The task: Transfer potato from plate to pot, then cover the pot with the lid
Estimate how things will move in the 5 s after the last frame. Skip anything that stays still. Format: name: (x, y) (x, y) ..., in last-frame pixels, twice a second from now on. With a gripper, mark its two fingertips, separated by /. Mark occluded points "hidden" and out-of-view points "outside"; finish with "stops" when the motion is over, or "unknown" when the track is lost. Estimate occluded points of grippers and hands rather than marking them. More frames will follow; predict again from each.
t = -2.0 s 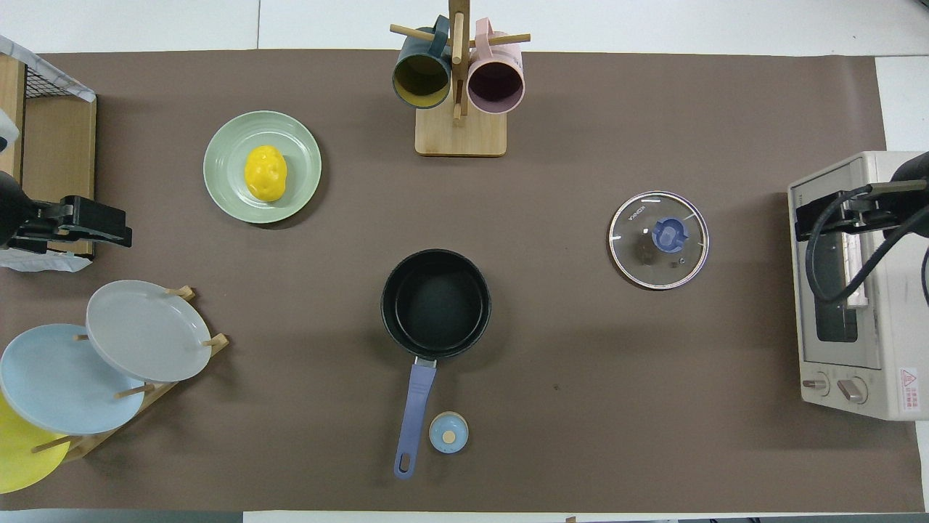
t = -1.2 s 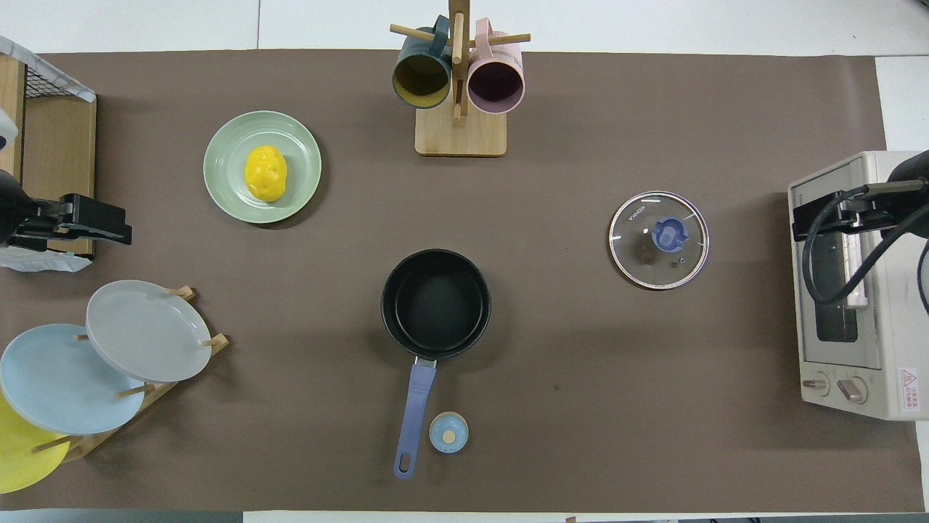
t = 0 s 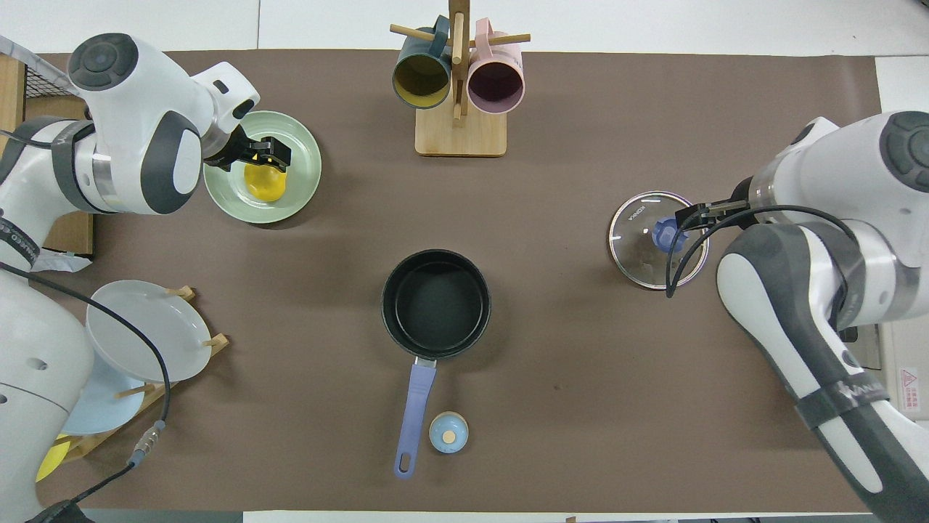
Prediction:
yellow potato: (266, 173) (266, 173) (266, 173) (245, 173) (411, 282) (434, 311) stops
glass lid with blue knob: (659, 240) (659, 240) (656, 240) (655, 240) (655, 240) (663, 237) (672, 237) (626, 248) (575, 262) (510, 277) (451, 288)
robot's left gripper: (279, 164)/(228, 163) (283, 164)/(232, 158) (281, 165)/(242, 161) (261, 155)/(220, 158) (425, 261)/(384, 265) (448, 294)/(412, 296) (448, 299)/(414, 300) (447, 300)/(408, 301) (412, 249)/(351, 255) (226, 194)/(153, 202) (139, 199)/(58, 207)
robot's right gripper: (742, 217)/(683, 224) (698, 232)/(647, 236) (681, 228)/(632, 239) (679, 230)/(642, 241) (677, 230)/(645, 240) (689, 222)/(654, 234) (724, 218)/(684, 233) (650, 233)/(608, 247) (611, 246)/(567, 257) (526, 268)/(483, 275) (460, 277)/(418, 282)

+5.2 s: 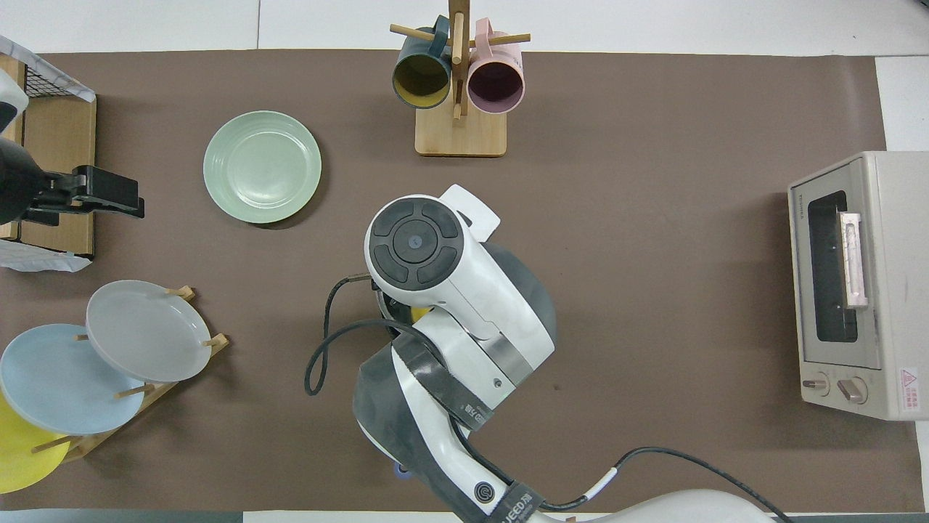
robot's left gripper: (134, 206)/(53, 214) (119, 209)/(33, 214) (120, 214)/(35, 216) (126, 221)/(41, 222) (136, 222)/(53, 225) stops
robot's right gripper: (454, 277)/(412, 281) (449, 272)/(407, 276) (455, 281)/(415, 285) (457, 288)/(417, 289) (457, 289)/(417, 289) (453, 293)/(413, 293) (455, 301)/(415, 301) (456, 302)/(416, 301) (464, 302)/(406, 300) (484, 280)/(423, 279) (641, 237)/(572, 241)

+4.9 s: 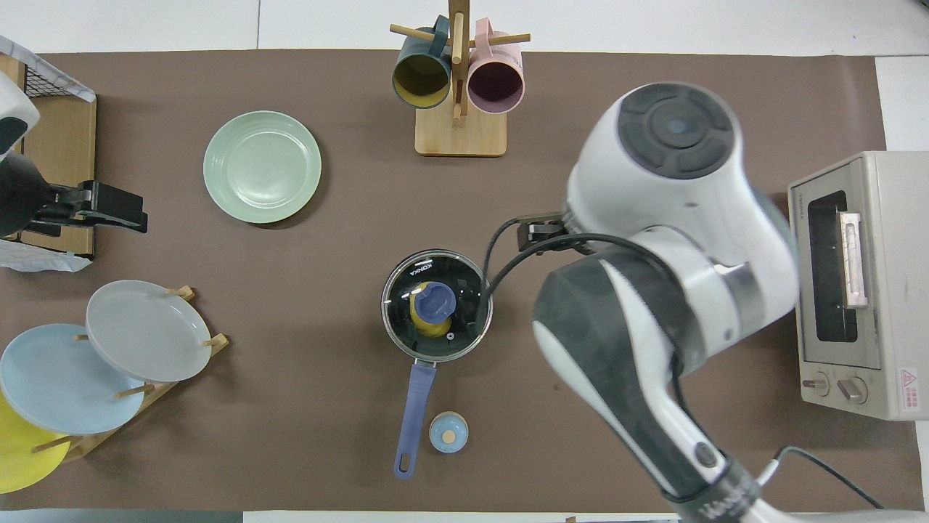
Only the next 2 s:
robot's right gripper: (604, 244)/(536, 248) (787, 229)/(710, 232) (828, 235)/(749, 238) (855, 233)/(773, 237) (880, 232)/(798, 232)

